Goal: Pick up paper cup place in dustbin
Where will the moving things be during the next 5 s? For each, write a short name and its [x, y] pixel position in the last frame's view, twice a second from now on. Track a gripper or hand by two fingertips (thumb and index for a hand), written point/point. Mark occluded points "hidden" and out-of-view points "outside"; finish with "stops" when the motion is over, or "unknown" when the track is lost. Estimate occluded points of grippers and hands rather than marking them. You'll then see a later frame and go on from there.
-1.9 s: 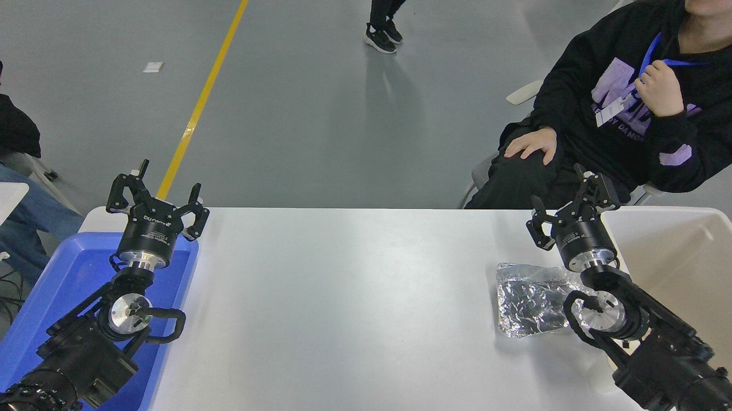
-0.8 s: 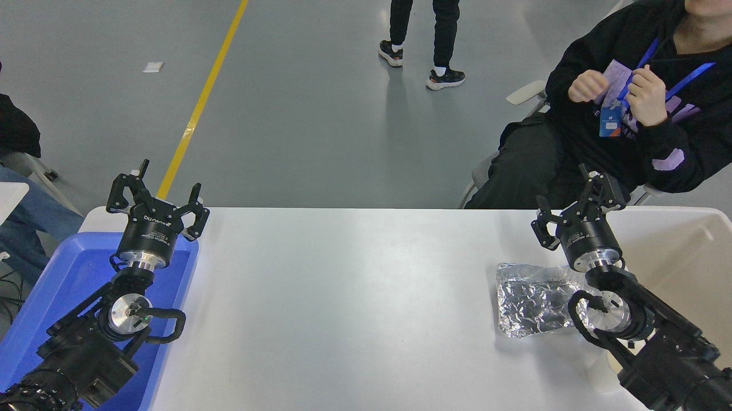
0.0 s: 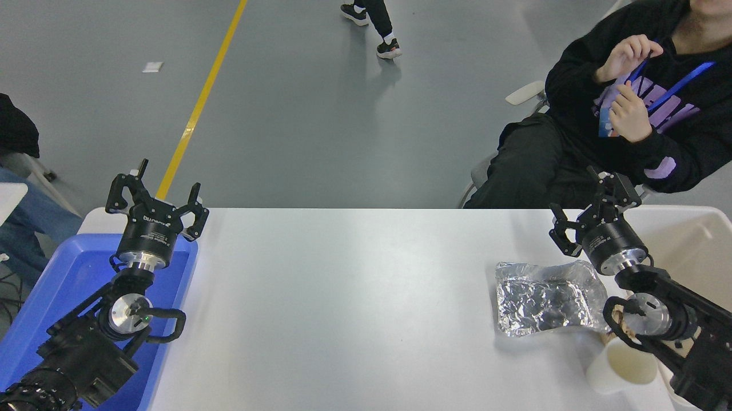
left hand: [650, 51]/[661, 50] [612, 78]/[618, 82] [606, 86]/[612, 89] [599, 95]/[606, 99] outside [552, 150]/[548, 156] [560, 152]/[554, 163] [558, 152]/[553, 169] stops
right hand: [628, 85]/[619, 88] [632, 63]/[623, 68] [638, 57]/[628, 61] [633, 64]/[621, 69] outside outside [638, 70]/[627, 75] [568, 114]/[555, 120] [554, 124]/[538, 130] stops
robot's right gripper: [584, 168]/[552, 204] [587, 156]/[579, 200] [559, 153]/[588, 191] [522, 176]/[574, 189] [524, 157]/[584, 161] [565, 160]/[632, 162] [627, 215]/[700, 225] [658, 269]/[725, 306] [646, 333]/[709, 369] [639, 351]/[698, 375] [639, 351]/[701, 373]

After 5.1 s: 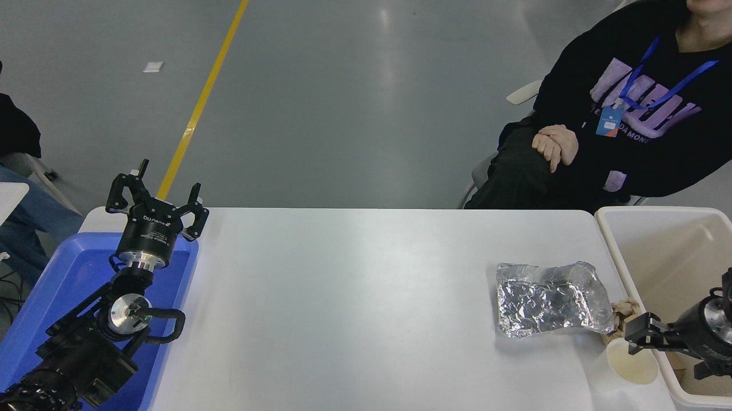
white paper cup: [623, 366] [623, 366] [623, 366] [618, 363] [624, 360] [630, 335] [619, 275] [616, 211] [641, 190] [686, 215] [704, 239]
left hand: [558, 153]/[552, 171] [558, 153]/[552, 171] [558, 153]/[552, 171] [563, 150]/[551, 171] [530, 93]/[535, 98] [446, 41]/[425, 27] [496, 121]/[486, 124] outside outside outside outside
right hand: [554, 126]/[539, 131] [554, 126]/[539, 131] [554, 126]/[539, 131] [554, 127]/[543, 124] [548, 140]/[529, 142] [548, 140]/[529, 142] [549, 141]/[530, 143] [553, 143]/[534, 143] stops
robot's right gripper: [637, 354]/[699, 376] [632, 363]/[685, 383] [644, 375]/[659, 381] [647, 376]/[647, 376] [653, 376]/[653, 376] [664, 354]/[664, 354] [655, 284]/[655, 284] [653, 201]/[653, 201] [678, 192]/[678, 192] outside outside

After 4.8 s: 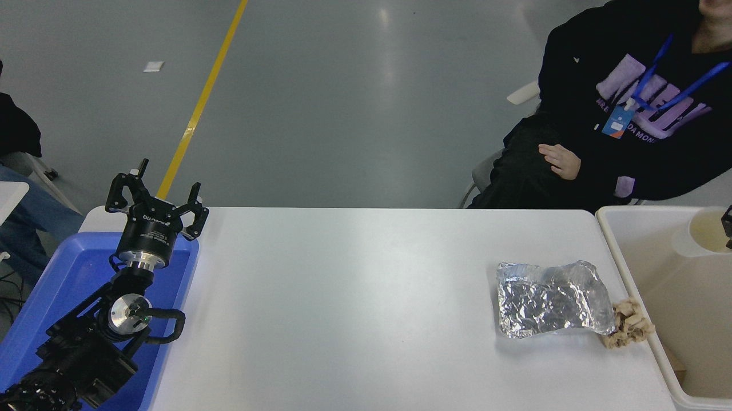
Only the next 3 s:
white paper cup: [703, 232] [705, 251] [712, 273] [708, 302] hidden hidden hidden
robot's right gripper: outside outside outside outside [731, 283]/outside [707, 260]/outside [646, 238]/[704, 262]

